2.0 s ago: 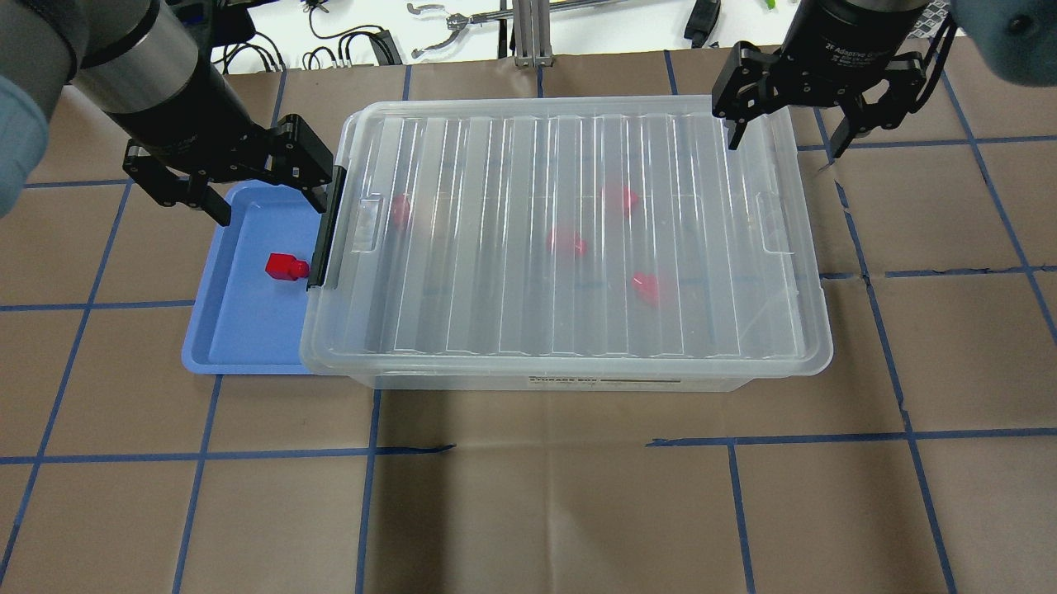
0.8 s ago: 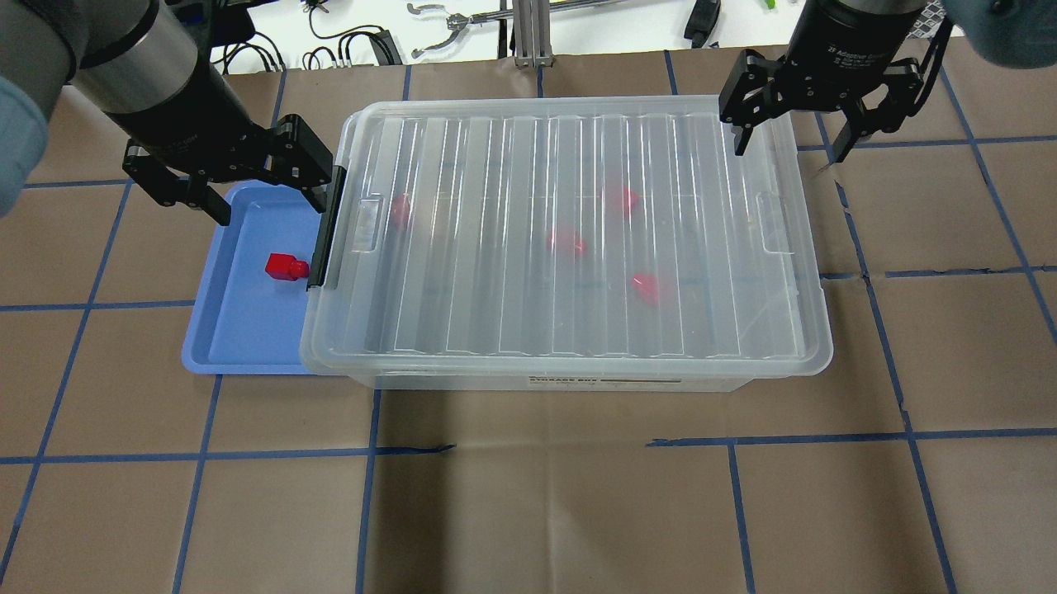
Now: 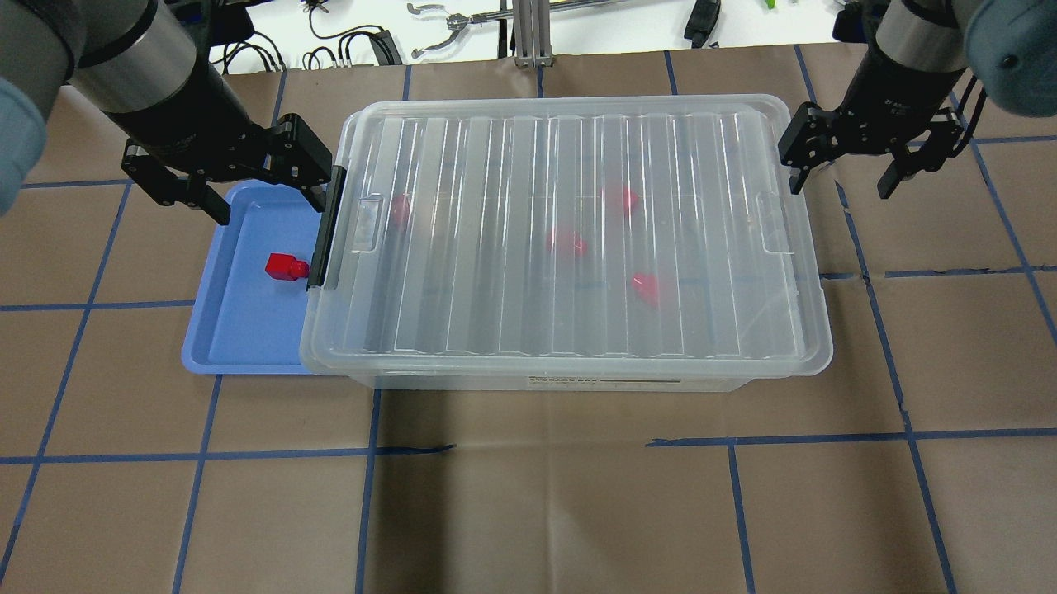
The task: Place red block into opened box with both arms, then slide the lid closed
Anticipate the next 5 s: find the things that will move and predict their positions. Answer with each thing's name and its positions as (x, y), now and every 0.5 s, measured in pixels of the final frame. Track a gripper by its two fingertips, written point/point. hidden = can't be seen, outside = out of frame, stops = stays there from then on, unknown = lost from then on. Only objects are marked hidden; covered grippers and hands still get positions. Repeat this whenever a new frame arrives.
clear plastic lid: (570, 233) (570, 233) (570, 233) (572, 232) (584, 231) (613, 231) (635, 230) (650, 229) (680, 231) (700, 231) (718, 231)
robot's left gripper: (233, 216)/(319, 204) (233, 217)/(320, 204) (232, 217)/(320, 204) (233, 217)/(320, 204) (233, 217)/(320, 204) (233, 217)/(320, 204) (232, 217)/(319, 204) (228, 209)/(312, 218) (232, 193)/(282, 245) (254, 176)/(273, 243) (229, 175)/(238, 241)
robot's right gripper: (797, 188)/(879, 192) (794, 235)/(871, 243) (789, 259)/(864, 266) (797, 254)/(871, 256) (819, 248)/(891, 242) (838, 246)/(909, 239) (861, 245)/(933, 238) (881, 244)/(953, 236) (909, 245)/(982, 238) (942, 247)/(1016, 238) (966, 250)/(1042, 240)

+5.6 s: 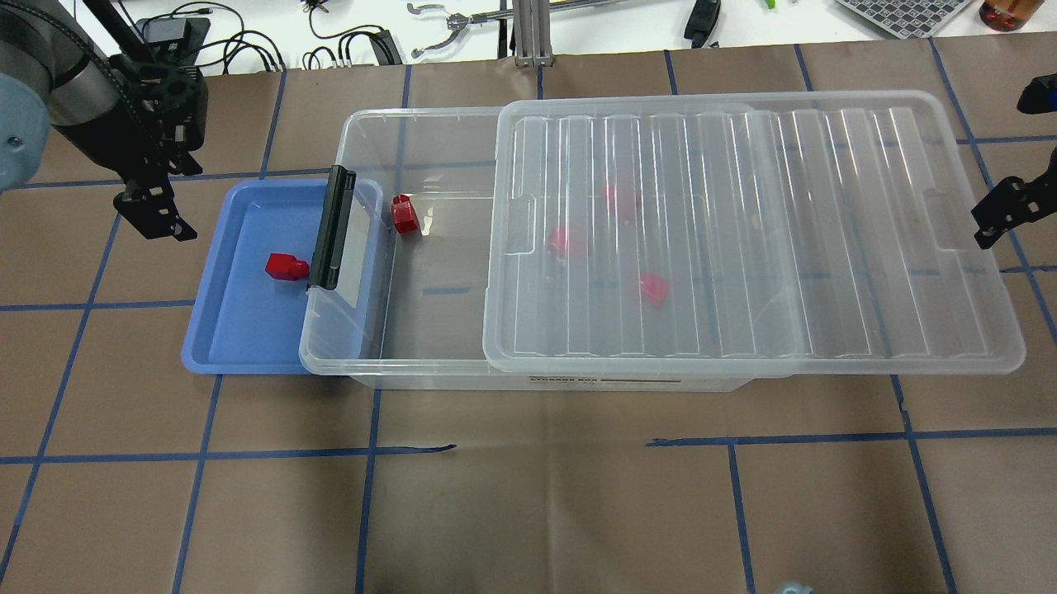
red block: (286, 266) (286, 266) (286, 266) (286, 266) (288, 267) (286, 259) (262, 237) (252, 222) (309, 213) (367, 216) (389, 237)
robot's left gripper: (200, 178)/(193, 236) (241, 187)/(229, 238) (275, 208)/(261, 255) (286, 227)/(272, 272) (295, 245)/(281, 288) (292, 256)/(286, 274) (266, 234)/(261, 252) (241, 220)/(235, 241) (317, 204)/(315, 226) (374, 211)/(374, 231) (397, 241)/(399, 261)
robot's right gripper: (991, 232)/outside (983, 171)/outside (877, 133)/(975, 130) (765, 135)/(862, 139) (748, 145)/(843, 149) (744, 150)/(838, 151) stops

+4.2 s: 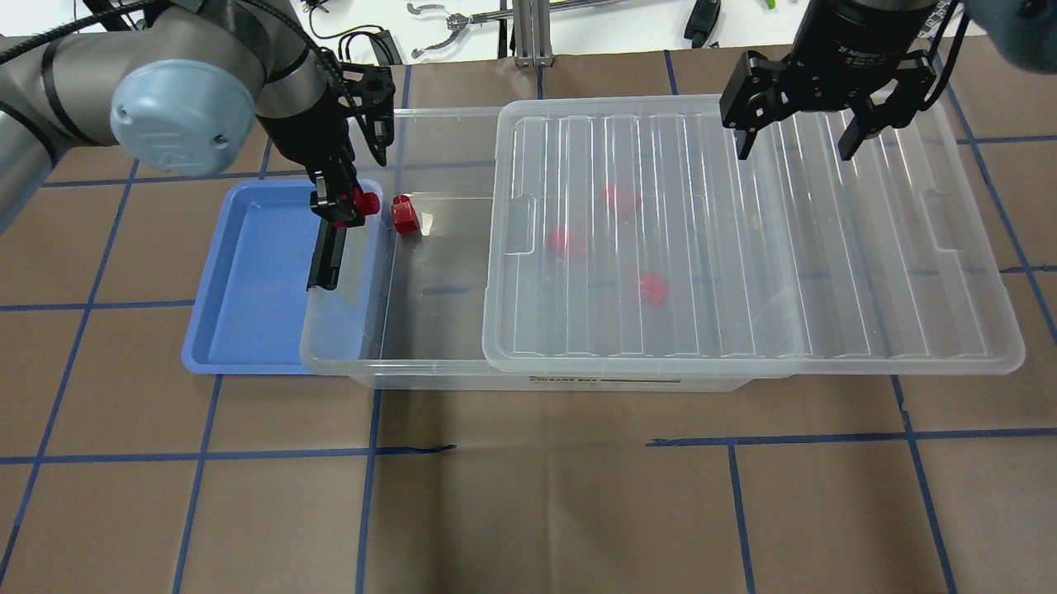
red block: (357, 206) (377, 226) (402, 250) (426, 274) (432, 281) stops
robot's left gripper: (355, 202)/(354, 223) (386, 224)/(388, 244) (406, 258)/(408, 277) (424, 272)/(426, 291) (428, 273)/(430, 294) (416, 243)/(419, 290) (373, 214)/(374, 270) (348, 201)/(350, 259) (321, 194)/(358, 242) (299, 177)/(370, 201) (271, 183)/(356, 181)
robot's right gripper: (744, 152)/(838, 154) (744, 153)/(838, 154) (744, 153)/(838, 154) (744, 153)/(838, 154) (744, 153)/(839, 154) (745, 153)/(839, 154) (745, 153)/(839, 154) (748, 153)/(842, 154) (804, 143)/(897, 139) (935, 139)/(1028, 135) (1035, 168)/outside

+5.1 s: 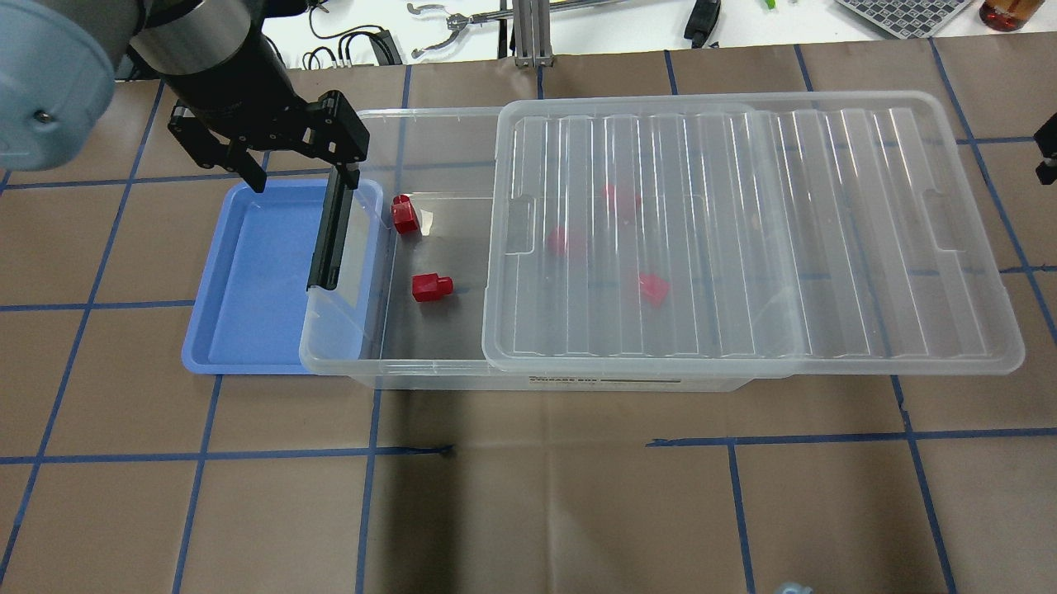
clear plastic lid: (740, 231) (740, 231) (740, 231) (740, 231) (732, 230) (723, 229) (713, 228) (686, 228) (668, 228) (653, 228) (639, 229)
robot's right gripper: (1045, 177)/outside (1046, 243)/outside (1038, 265)/outside (1017, 267)/outside (998, 264)/outside (979, 259)/outside (958, 254)/(1037, 264) (939, 252)/(1018, 261) (921, 251)/(999, 260) (907, 251)/(984, 259) (890, 257)/(968, 267)

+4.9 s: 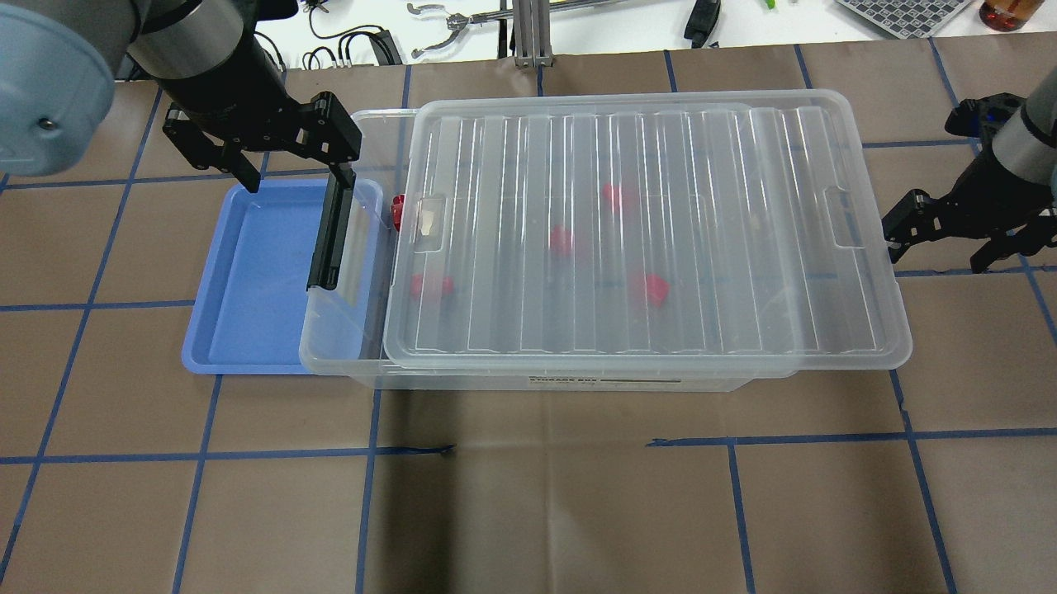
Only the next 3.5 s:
clear plastic lid: (641, 229) (627, 230) (613, 231) (597, 232) (581, 233) (572, 233) stops
robot's right gripper: (893, 256)/(971, 266) (870, 260)/(948, 270) (861, 260)/(938, 272) (849, 262)/(924, 276) (827, 264)/(901, 276) (818, 266)/(892, 278) (819, 248)/(894, 259) (835, 188)/(918, 201)

